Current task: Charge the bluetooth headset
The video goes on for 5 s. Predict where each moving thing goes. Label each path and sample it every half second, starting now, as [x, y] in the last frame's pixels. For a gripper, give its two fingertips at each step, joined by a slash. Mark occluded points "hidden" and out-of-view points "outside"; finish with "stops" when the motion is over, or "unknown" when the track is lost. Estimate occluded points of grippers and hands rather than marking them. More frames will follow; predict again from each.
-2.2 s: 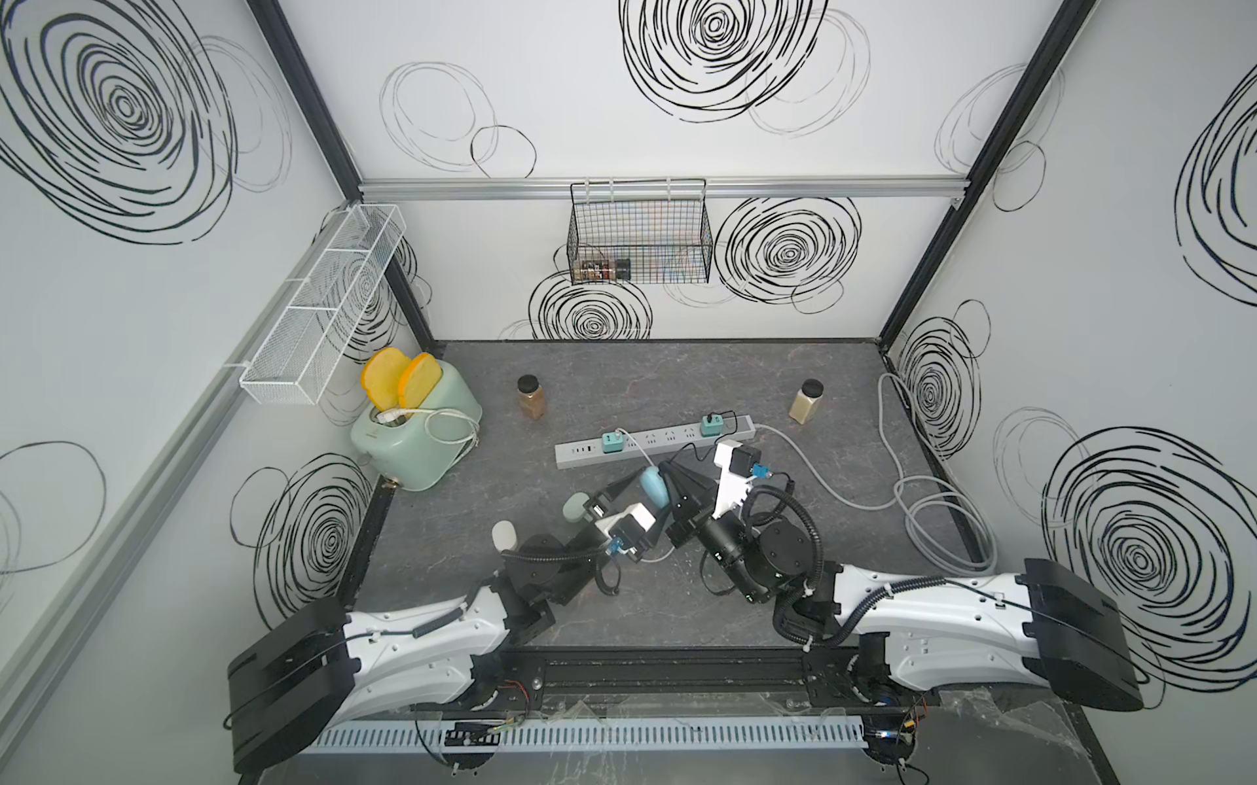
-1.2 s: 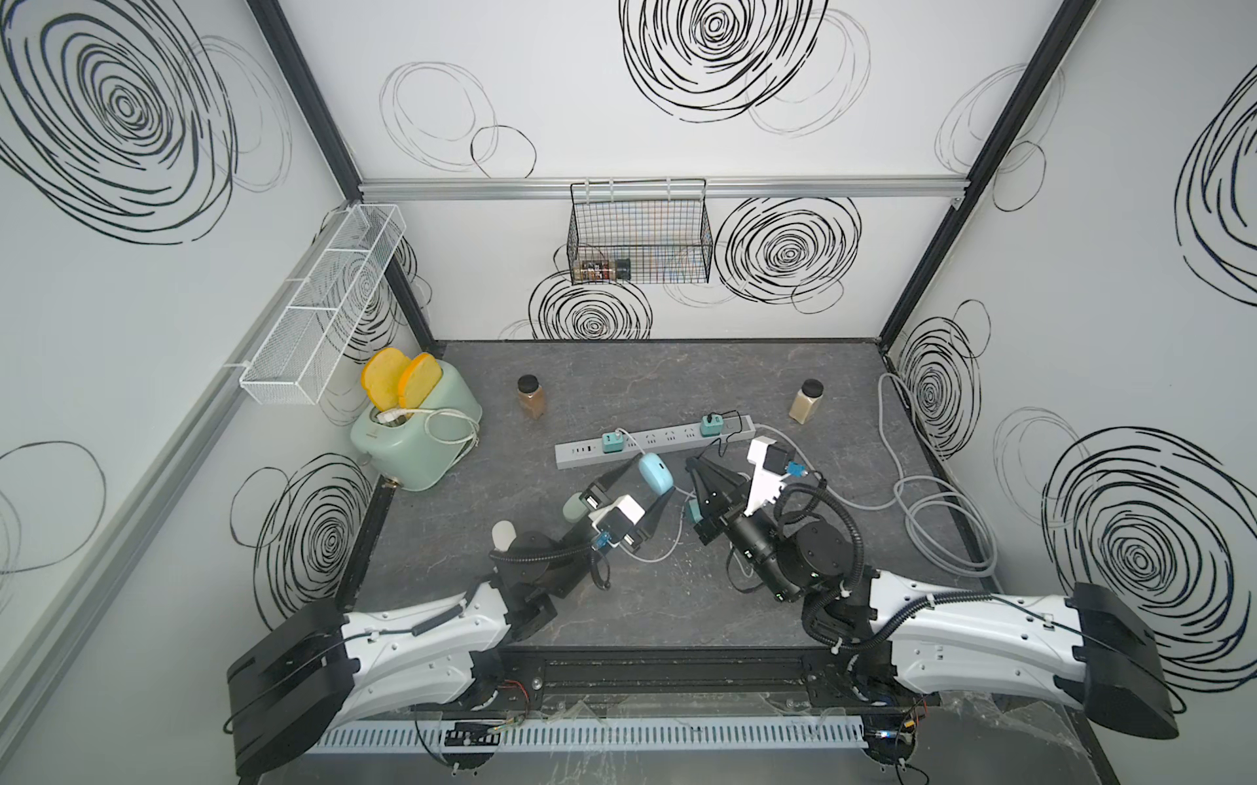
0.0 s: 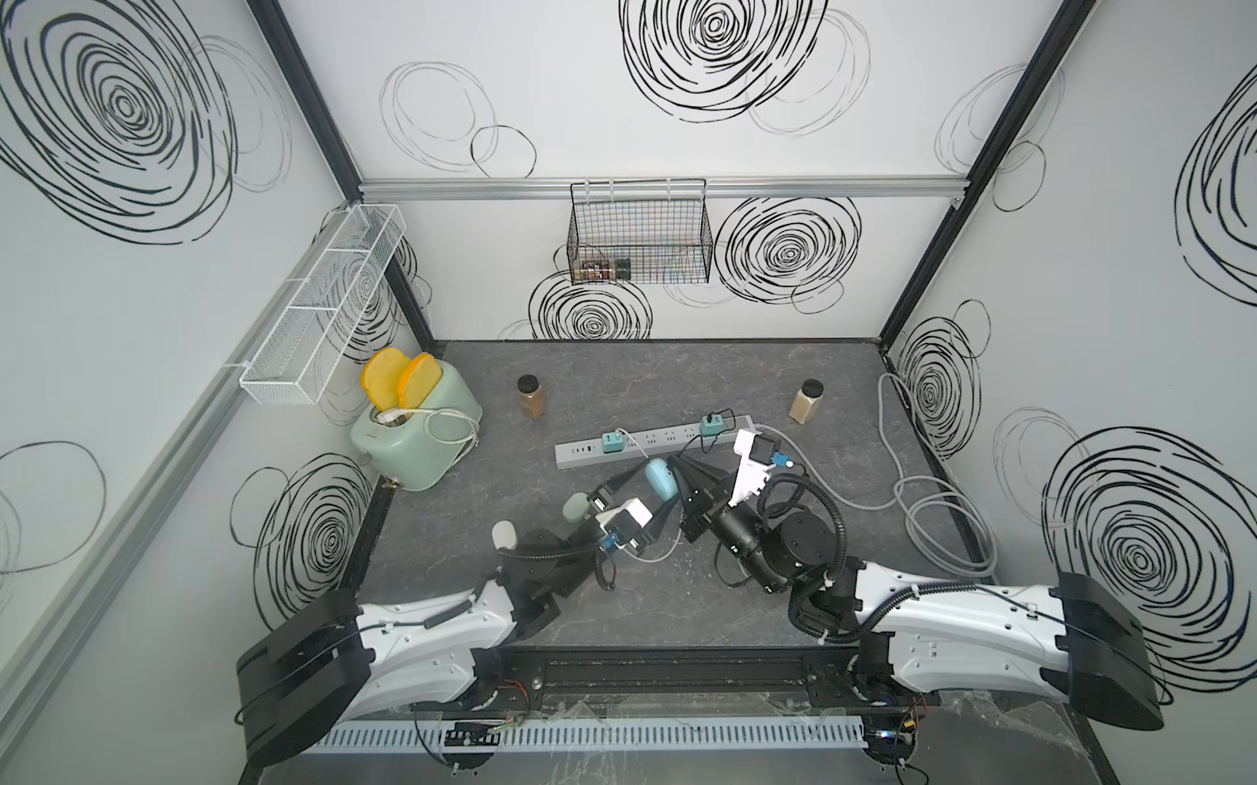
right gripper: [678, 457]/[672, 463] [673, 455]/[667, 460] [668, 451]/[663, 457] [676, 446]/[670, 452] [676, 453]/[670, 459] [675, 460]/[669, 467] [670, 467]/[662, 477] [735, 465]/[713, 479] [762, 451]/[770, 479] [767, 453]/[777, 480] [772, 455]/[785, 482]

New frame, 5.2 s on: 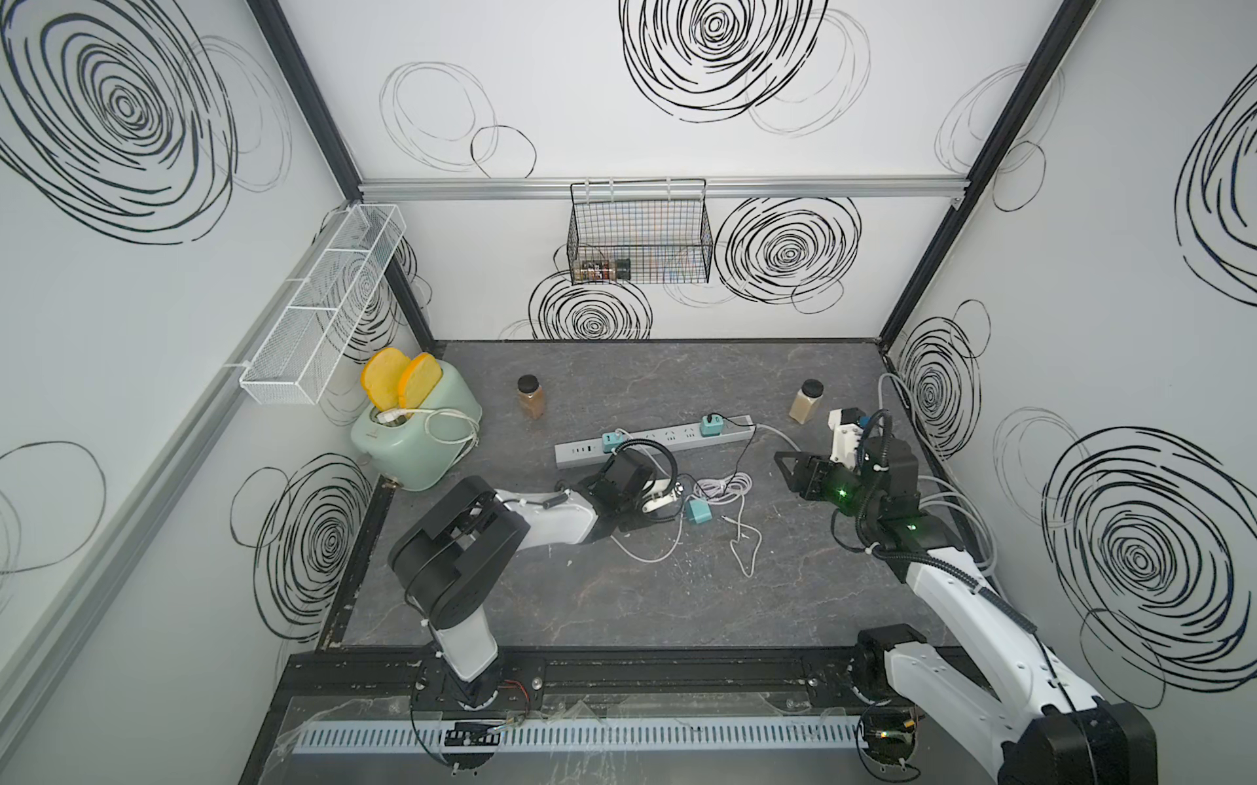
teal USB charger: [699, 510] [699, 510] [699, 510] [699, 510] [706, 505] [730, 478] [725, 459] [726, 456] [729, 451] [701, 500] [744, 512]
left gripper: [646, 483]/[660, 510] [645, 483]/[661, 509] [642, 483]/[653, 515] [649, 484]/[632, 527] [649, 490]/[632, 531] [645, 487]/[629, 530] [650, 487]/[632, 530] [652, 488]/[632, 533] [656, 491]/[634, 538] [636, 495]/[619, 544] [630, 496]/[613, 545]
right gripper: [774, 455]/[788, 483] [762, 484]/[775, 510] [752, 504]/[764, 529] [743, 510]/[753, 528] [736, 494]/[742, 506] [736, 465]/[742, 475] [736, 448]/[742, 456] [736, 440]/[741, 448] [740, 432]/[744, 440] [719, 481]/[723, 489] [744, 502]/[750, 517]

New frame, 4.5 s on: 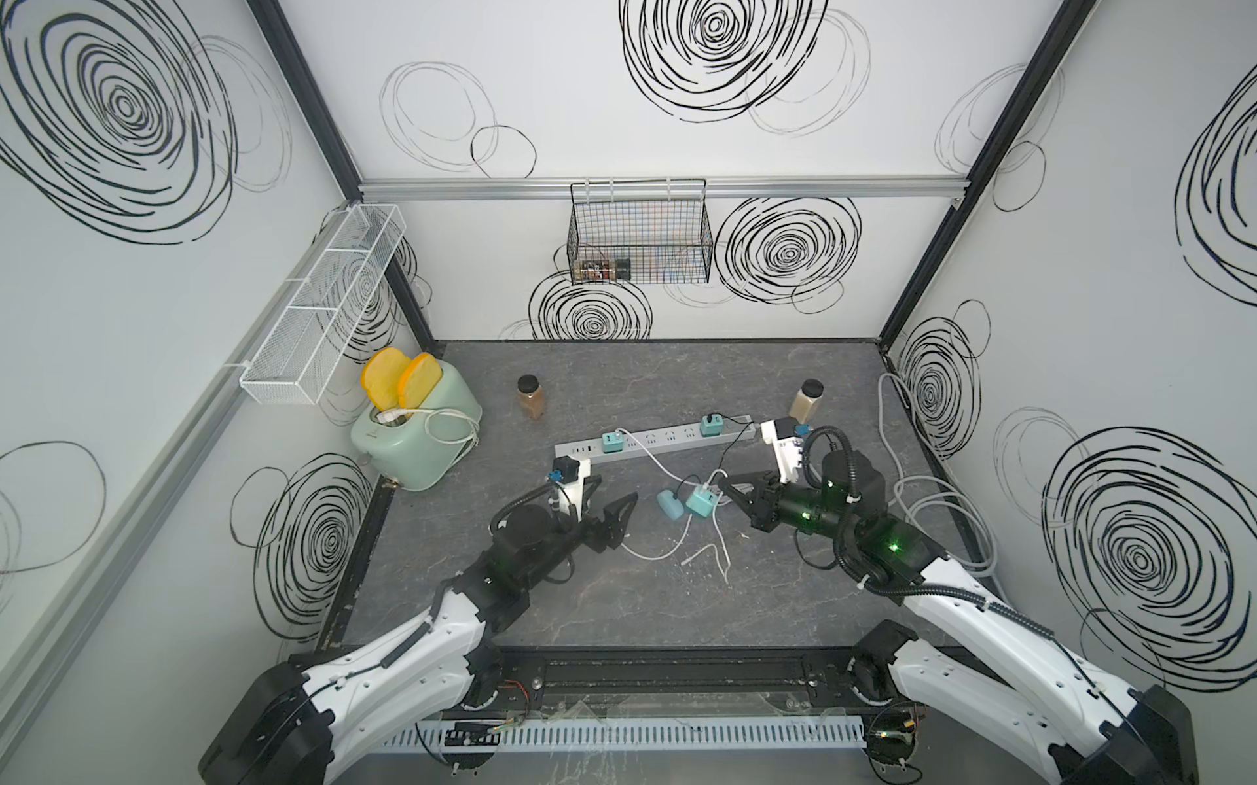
white earbud case: hidden hidden hidden [505, 536] [505, 536] [505, 536] [505, 536] [506, 536] [537, 505] [578, 489] [604, 502]
teal USB charger: [701, 500] [744, 512] [742, 515] [740, 516] [740, 516] [740, 516] [740, 516] [740, 516] [740, 516] [740, 516] hidden
left gripper: [636, 495]/[619, 544] [630, 496]/[613, 545] [593, 462]/[587, 505] [549, 453]/[552, 489] [505, 479]/[517, 512] [495, 504]/[514, 526] [494, 527]/[519, 529] [494, 538]/[521, 531] [533, 501]/[546, 512] [579, 481]/[584, 504] [606, 495]/[607, 522]
right gripper: [719, 481]/[723, 489] [744, 502]/[750, 517] [736, 499]/[745, 525] [727, 498]/[743, 533] [719, 502]/[745, 540] [714, 508]/[746, 544] stops

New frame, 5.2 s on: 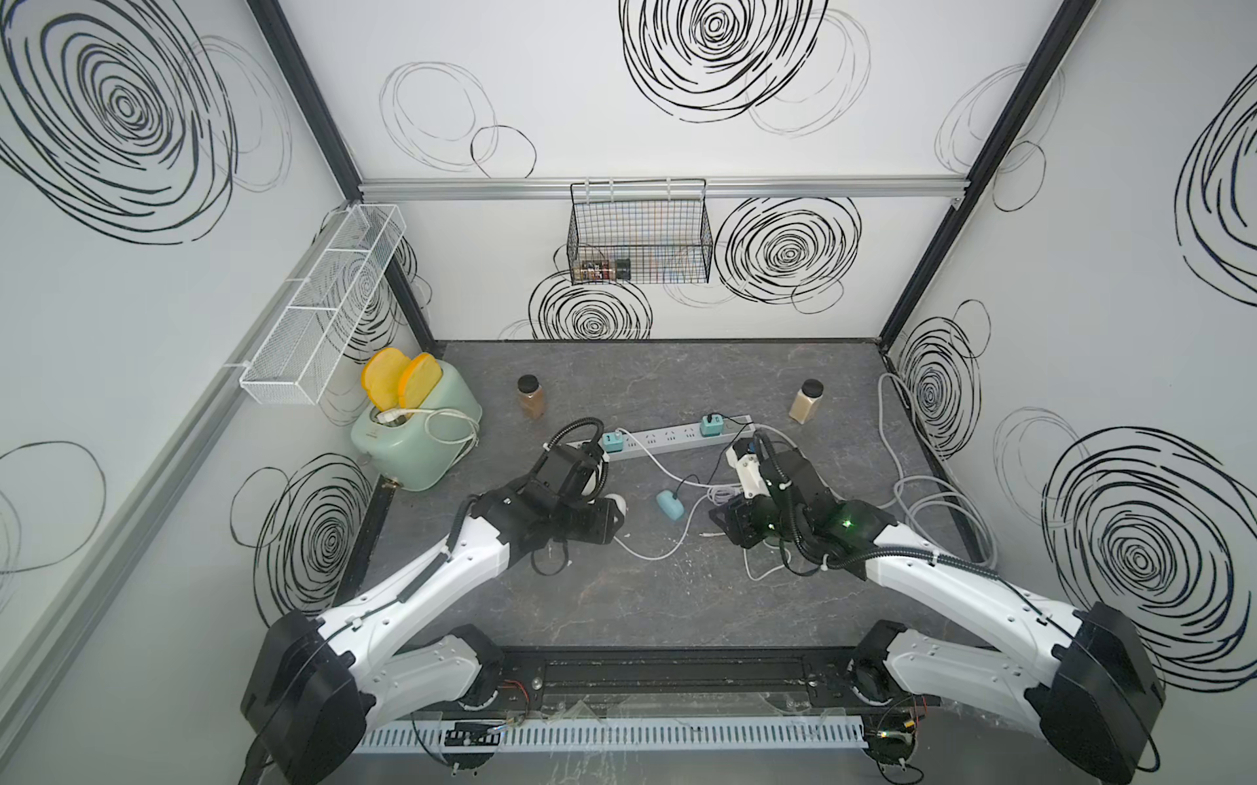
white earbud case: [613, 508] [623, 514] [625, 520] [621, 518] [623, 520] [623, 522] [619, 516] [626, 477] [642, 477] [652, 487] [650, 491]
left gripper: [615, 502]/[613, 532] [625, 512]/[617, 540] [626, 518]/[617, 544] [625, 516]/[615, 544] [625, 518]/[615, 544] [625, 518]/[615, 546] [623, 514]/[613, 542] [619, 471]/[632, 493] [632, 467]/[648, 491] [642, 475]/[654, 502] [640, 479]/[652, 506]
right gripper: [709, 512]/[740, 544] [723, 528]/[756, 555] [733, 538]/[762, 561] [725, 542]/[752, 563] [721, 546]/[744, 561] [715, 542]/[736, 557] [713, 536]/[725, 548] [682, 508]/[685, 516] [672, 506]/[676, 514] stops

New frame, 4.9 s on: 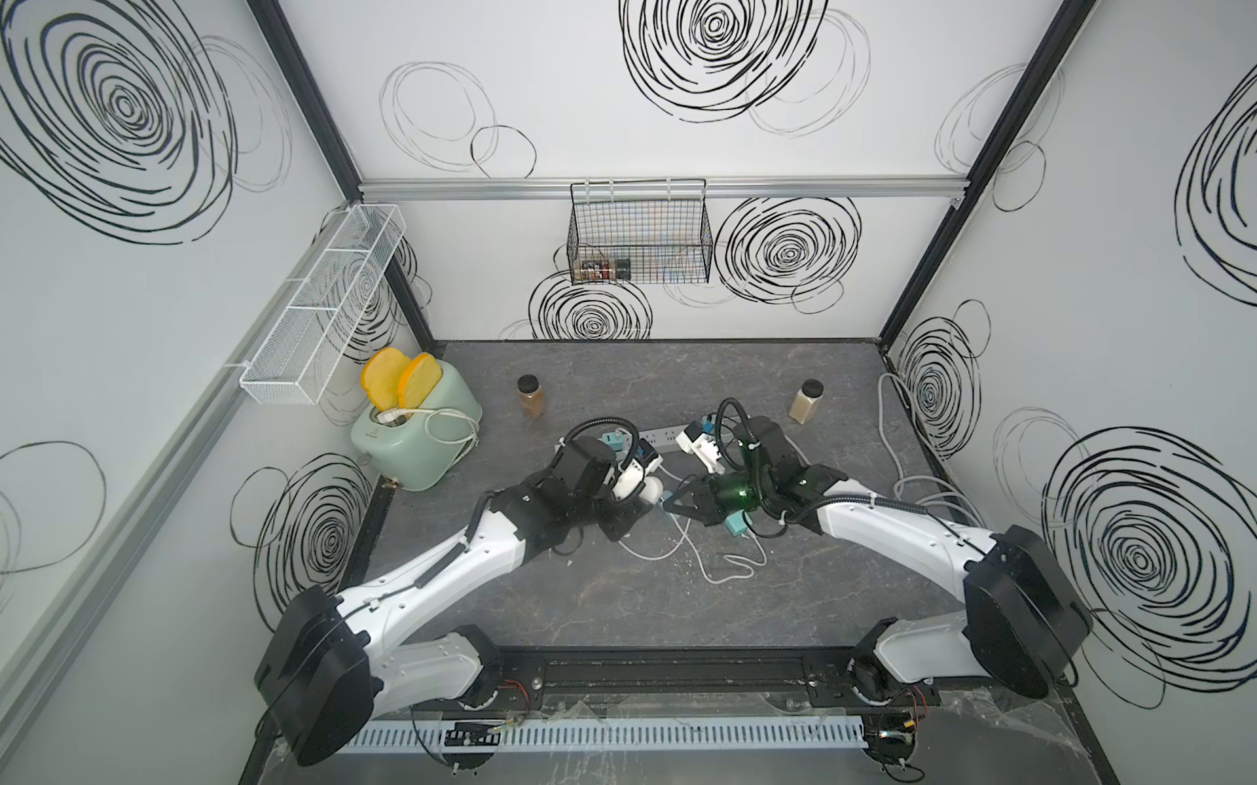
white earbud case: [650, 491] [652, 492] [658, 499] [665, 504] [671, 507] [664, 501] [642, 483] hidden [628, 477] stops
white charging cable: [729, 524] [729, 525] [729, 527] [730, 528] [731, 530] [730, 525] [721, 509] stops
left gripper: [640, 479]/[652, 506] [643, 480]/[653, 508] [653, 486]/[656, 515] [661, 490]/[660, 519] [667, 493]/[665, 523] [660, 488]/[660, 518] [638, 471]/[641, 502] [631, 473]/[630, 502] [636, 470]/[632, 504] [624, 479]/[621, 515] [627, 495]/[617, 530]
right gripper: [664, 504]/[668, 510] [663, 506]/[666, 514] [665, 513]/[669, 521] [669, 516]/[673, 524] [675, 519]/[679, 526] [685, 508]/[694, 520] [712, 478]/[734, 504] [737, 482]/[754, 510] [742, 496]/[753, 522] [741, 514]/[749, 538] [730, 512]/[734, 537]

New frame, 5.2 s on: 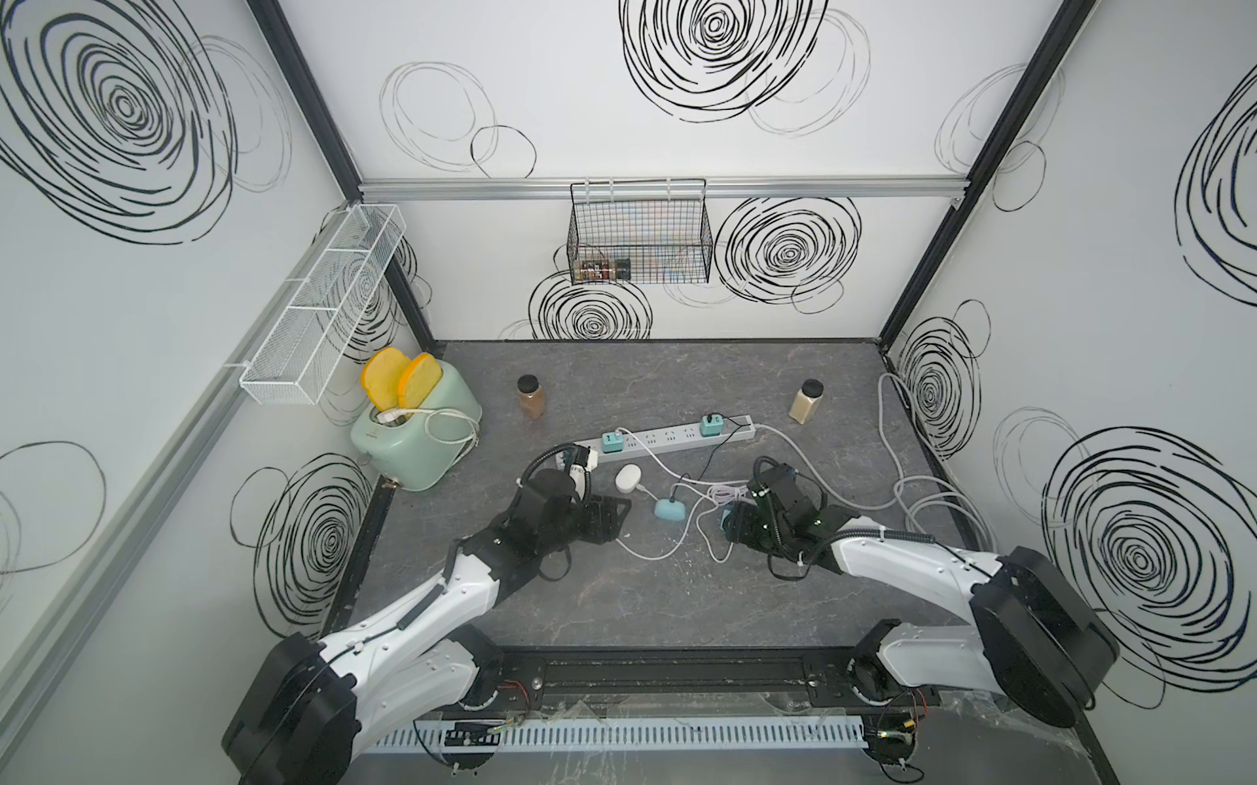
teal USB charger: [733, 522] hidden [729, 489] [731, 483] [733, 500] [724, 484] [715, 473] [707, 468] [702, 465] stops
left gripper: [628, 500]/[617, 536] [631, 500]/[617, 536] [634, 481]/[621, 518] [641, 455]/[626, 496] [649, 454]/[632, 493] [667, 461]/[646, 493] [681, 465]/[657, 493] [690, 465]/[664, 493] [691, 461]/[670, 485] [690, 456]/[676, 475] [689, 453]/[680, 469]
right gripper: [727, 510]/[729, 536] [727, 512]/[729, 536] [722, 485]/[728, 507] [722, 481]/[731, 500] [728, 496]/[733, 516] [722, 479]/[723, 500] [716, 467]/[713, 489] [710, 462]/[705, 484] [720, 454]/[710, 477] [733, 445]/[719, 470] [740, 440]/[725, 465]

